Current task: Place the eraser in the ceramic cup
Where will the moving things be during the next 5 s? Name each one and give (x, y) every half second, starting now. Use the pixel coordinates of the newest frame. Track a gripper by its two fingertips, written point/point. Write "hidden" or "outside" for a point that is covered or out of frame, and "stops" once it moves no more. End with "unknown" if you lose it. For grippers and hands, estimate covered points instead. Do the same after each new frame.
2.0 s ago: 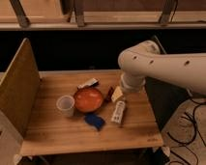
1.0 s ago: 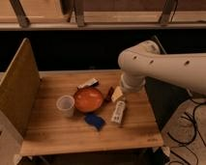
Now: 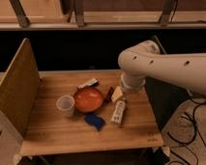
robot's right gripper: (116, 101)/(139, 92) (117, 96)/(142, 92) (125, 88)/(150, 93) (130, 84)/(153, 93) (116, 79)/(138, 87) (105, 78)/(126, 84) (95, 73)/(116, 79) (94, 73)/(115, 78) (94, 71)/(114, 76) (88, 72)/(107, 77) (87, 73)/(105, 79)

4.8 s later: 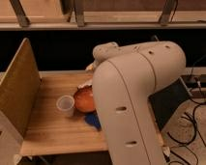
black and white eraser: (88, 84) (88, 84) (88, 84) (88, 84) (88, 84) (88, 84) (88, 84) (87, 83) (82, 75) (78, 66) (76, 60)
robot's right gripper: (88, 73)/(106, 78) (87, 74)/(104, 79) (88, 74)/(106, 79) (86, 74)/(103, 80) (85, 78)/(101, 85) (83, 80)/(99, 85) (85, 83)/(95, 86) (89, 83)/(90, 83) (87, 71)/(88, 71) (82, 59)/(83, 60) (79, 54)/(80, 54)

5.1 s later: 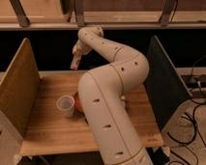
black and white eraser: (76, 60) (82, 62) (83, 64) (78, 62) (72, 60) (72, 61) (73, 62) (70, 63) (67, 65) (63, 68) (60, 74)
robot's right gripper: (79, 54)/(80, 54) (85, 55)/(87, 55) (89, 56)/(90, 56) (80, 54)/(81, 54) (73, 52)/(75, 52) (69, 49)/(70, 49) (74, 51)/(75, 50) (70, 53)/(71, 53) (66, 55)/(67, 55) (58, 59)/(60, 59) (59, 63)/(60, 63)

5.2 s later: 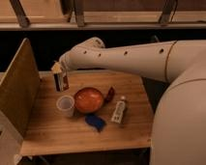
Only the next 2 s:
black and white eraser: (60, 77) (56, 87) (59, 88) stops
robot's right gripper: (59, 68)/(60, 67) (55, 77)/(56, 77) (57, 78)/(58, 78) (55, 77)/(57, 77) (55, 77)/(56, 76)

